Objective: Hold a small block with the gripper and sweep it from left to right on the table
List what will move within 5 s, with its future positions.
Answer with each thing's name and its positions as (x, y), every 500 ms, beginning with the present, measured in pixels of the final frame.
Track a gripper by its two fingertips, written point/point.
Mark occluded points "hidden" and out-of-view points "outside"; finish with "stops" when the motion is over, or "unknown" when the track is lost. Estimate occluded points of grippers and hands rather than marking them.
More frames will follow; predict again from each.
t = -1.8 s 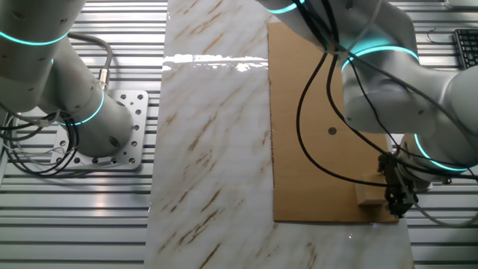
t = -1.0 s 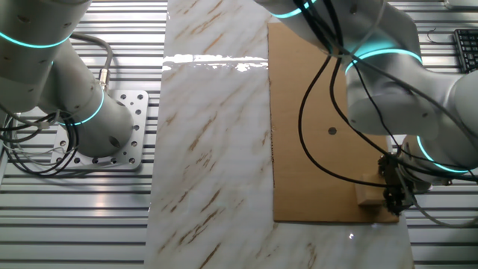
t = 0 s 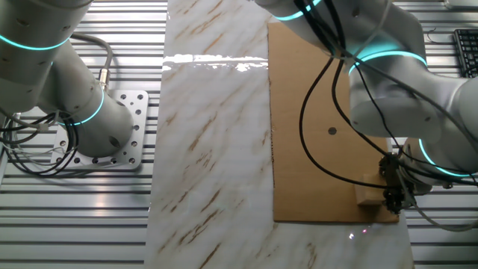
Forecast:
small wooden block: (371, 190) (372, 188) (373, 184) (373, 179) (373, 175) (374, 171) (374, 167) (374, 163) (373, 162) (373, 158) (372, 156)
gripper: (381, 179)/(385, 202) (382, 177)/(386, 200) (383, 174)/(385, 197) (383, 169)/(387, 191) (383, 166)/(385, 188) (385, 162)/(387, 184) (384, 159)/(385, 181) (385, 155)/(385, 176) (384, 153)/(384, 175) (384, 150)/(384, 171) (383, 148)/(383, 170)

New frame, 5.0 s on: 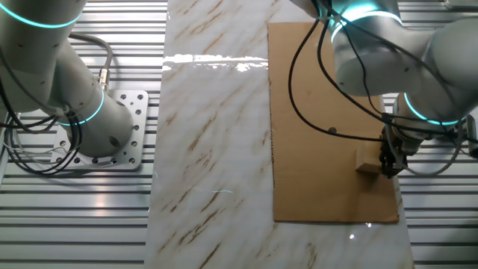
gripper: (383, 148)/(382, 169) (384, 147)/(382, 169) (383, 146)/(382, 168) (384, 146)/(383, 168) (383, 147)/(383, 168) (384, 147)/(383, 168) (383, 146)/(382, 168) (382, 145)/(383, 172) (382, 138)/(382, 176) stops

